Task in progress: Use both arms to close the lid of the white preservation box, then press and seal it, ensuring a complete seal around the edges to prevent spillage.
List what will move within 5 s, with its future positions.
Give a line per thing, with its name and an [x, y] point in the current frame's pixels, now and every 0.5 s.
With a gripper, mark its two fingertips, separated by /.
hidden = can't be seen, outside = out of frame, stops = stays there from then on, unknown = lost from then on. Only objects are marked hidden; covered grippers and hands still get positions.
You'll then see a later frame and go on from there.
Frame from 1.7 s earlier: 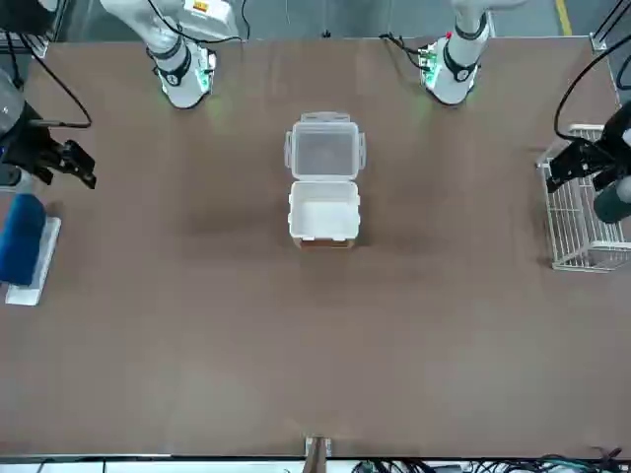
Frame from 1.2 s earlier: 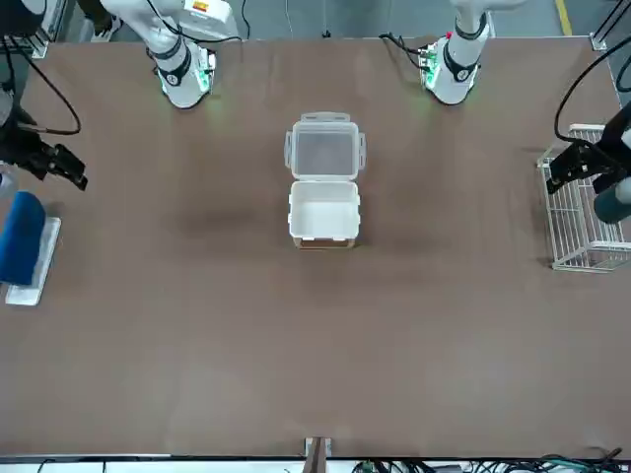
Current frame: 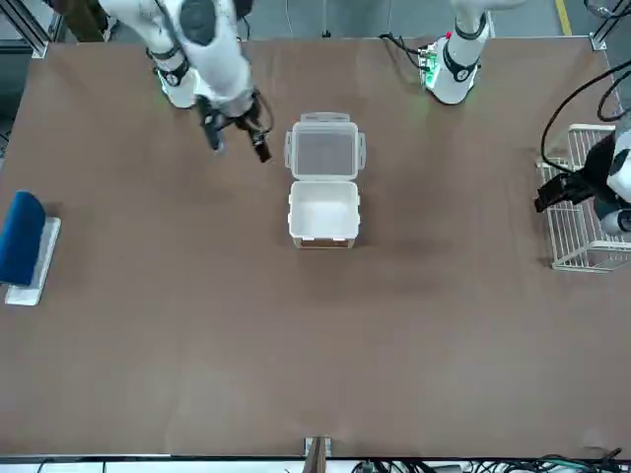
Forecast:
left gripper: [263, 163]/[270, 158] [286, 146]/[293, 142] [309, 129]/[315, 127] [315, 130]/[321, 128] [316, 135]/[323, 132] [315, 135]/[322, 132] [314, 133]/[321, 130] [314, 134]/[321, 131] [314, 136]/[321, 133] [313, 140]/[320, 137] [309, 150]/[317, 146]
right gripper: [534, 202]/[539, 212] [513, 209]/[521, 220] [492, 215]/[503, 229] [478, 221]/[490, 237] [465, 227]/[477, 244] [448, 231]/[460, 250] [438, 233]/[451, 252] [435, 234]/[448, 253] stops

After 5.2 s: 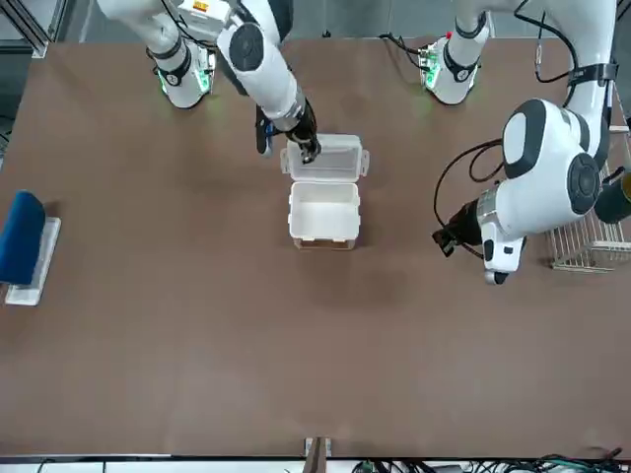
white hinged preservation box: [324, 191] [324, 203] [325, 210] stops
left gripper: [305, 164]/[313, 160] [295, 199]/[303, 197] [285, 230]/[293, 228] [278, 245]/[286, 243] [299, 217]/[307, 215] [309, 223]/[316, 221] [310, 230]/[317, 228] [310, 233]/[318, 231] [311, 234]/[319, 232] [313, 235]/[321, 233] [318, 232]/[326, 230]
right gripper: [434, 236]/[447, 255] [435, 237]/[447, 256] [433, 239]/[446, 258] [421, 236]/[432, 255] [402, 229]/[411, 247] [387, 217]/[394, 232] [376, 210]/[385, 224] [370, 208]/[378, 222] stops

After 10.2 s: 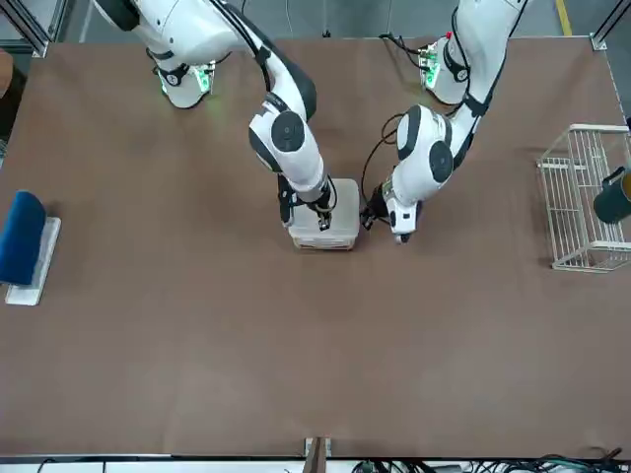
left gripper: [321, 230]/[329, 228] [321, 230]/[329, 228] [318, 231]/[326, 228] [301, 235]/[309, 232] [275, 235]/[281, 230] [261, 227]/[265, 220] [267, 218]/[269, 212] [271, 217]/[273, 211] [276, 216]/[278, 210] [282, 213]/[284, 208] [285, 211]/[287, 206]
right gripper: [359, 215]/[368, 229] [365, 214]/[372, 228] [369, 212]/[377, 227] [361, 210]/[368, 223] [339, 205]/[345, 215] [309, 200]/[315, 206] [293, 206]/[299, 213] [288, 206]/[294, 213] stops

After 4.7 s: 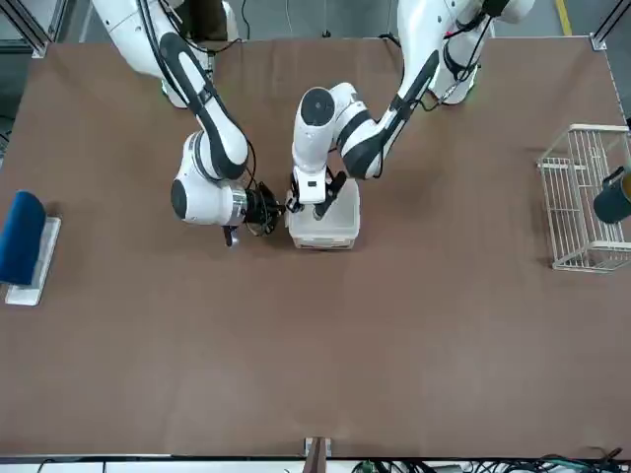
left gripper: [284, 212]/[286, 207] [286, 211]/[288, 206] [287, 211]/[289, 206] [288, 211]/[290, 206] [289, 211]/[291, 206] [290, 212]/[292, 207] [280, 217]/[281, 211] [283, 236]/[284, 230] [295, 247]/[295, 241] [310, 256]/[308, 250] [323, 262]/[320, 256]
right gripper: [287, 206]/[293, 213] [288, 206]/[294, 213] [288, 206]/[294, 213] [288, 206]/[294, 213] [289, 208]/[295, 215] [290, 210]/[296, 217] [304, 220]/[311, 226] [326, 221]/[332, 227] [332, 213]/[338, 220] [334, 204]/[340, 211] [335, 197]/[341, 204]

